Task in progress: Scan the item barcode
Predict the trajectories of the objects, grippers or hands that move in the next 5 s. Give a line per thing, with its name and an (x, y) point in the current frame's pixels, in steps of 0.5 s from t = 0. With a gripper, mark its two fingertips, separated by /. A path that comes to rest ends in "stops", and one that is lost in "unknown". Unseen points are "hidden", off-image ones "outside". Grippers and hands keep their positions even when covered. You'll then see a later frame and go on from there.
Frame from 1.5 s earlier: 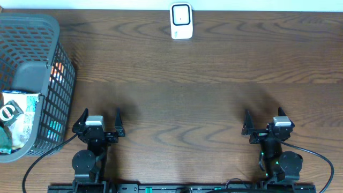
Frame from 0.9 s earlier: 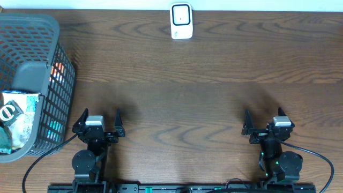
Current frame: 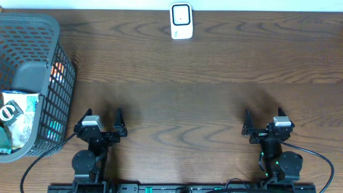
left gripper: (90, 109)/(120, 108) (61, 90)/(97, 85) (32, 71)/(74, 61) (22, 68)/(58, 65) (18, 69)/(44, 75) (13, 70)/(29, 86) (19, 72)/(35, 87) (25, 74)/(40, 88) (27, 75)/(41, 90) (23, 72)/(36, 87) (21, 70)/(35, 86)

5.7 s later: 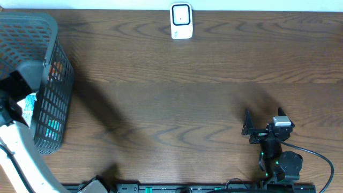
white snack bag with blue edges: (19, 118) (19, 118) (19, 118) (19, 118) (19, 118) (19, 118) (16, 97) (12, 59) (57, 45) (102, 30) (167, 48)
dark green box with round white label: hidden (8, 112) hidden hidden hidden hidden hidden hidden hidden (26, 106) (26, 106)
left gripper: (16, 72)/(31, 90) (9, 86)/(25, 103) (25, 89)/(34, 103) (29, 94)/(35, 103) (29, 97)/(34, 103) (29, 99)/(33, 103) (26, 88)/(29, 90) (19, 65)/(24, 68) (60, 50)/(64, 53) (101, 34)/(104, 37) (164, 48)/(168, 53)

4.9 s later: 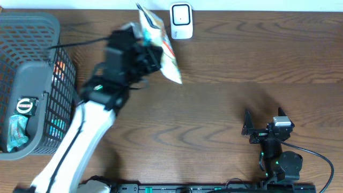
white snack bag with blue edges: (160, 44) (195, 66) (209, 74) stops
left gripper: (158, 47)/(161, 50) (189, 55)/(193, 62) (185, 47)/(188, 59) (99, 61)/(114, 56) (0, 81)/(28, 57) (2, 37)/(20, 52) (4, 57)/(19, 74) (10, 87)/(23, 99) (26, 94)/(36, 108) (26, 98)/(36, 112) (22, 112)/(33, 122)

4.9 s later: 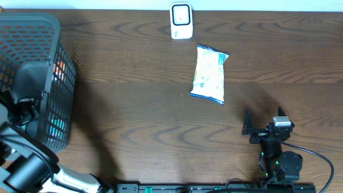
teal wipes packet: (18, 132) (20, 133) (12, 119) (23, 59) (90, 32) (165, 53) (186, 67) (188, 70) stops
left gripper: (23, 110)/(34, 121) (19, 121)/(28, 127) (8, 111)/(15, 114) (16, 56)/(23, 60) (83, 29)/(87, 35) (160, 46)/(163, 53) (182, 48)/(187, 59) (116, 25)/(122, 45) (6, 67)/(21, 78) (24, 99)/(39, 112) (42, 113)/(45, 131)

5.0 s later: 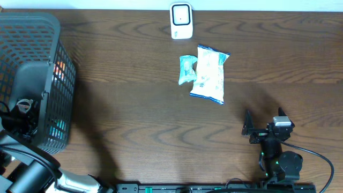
small teal and white tissue pack: (57, 128) (57, 128) (58, 128) (57, 127) (57, 127) (57, 127) (57, 127) (58, 128) (37, 105) (11, 76) hidden
left gripper: (42, 113)/(45, 131) (49, 118)/(50, 135) (49, 117)/(51, 133) (25, 102)/(32, 113) (32, 103)/(37, 118) (40, 106)/(42, 124) (50, 114)/(49, 131) (56, 120)/(54, 134) outside outside outside

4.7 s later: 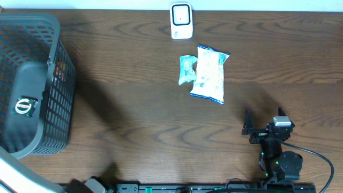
small teal and white tissue pack: hidden hidden (159, 43) (185, 61) (194, 69) (201, 75) stops
left gripper: outside outside (155, 34)/(155, 50) (173, 43)/(173, 58) (144, 22)/(148, 37) (86, 13)/(93, 30) (11, 29)/(19, 46) outside outside outside (47, 58)/(50, 73)

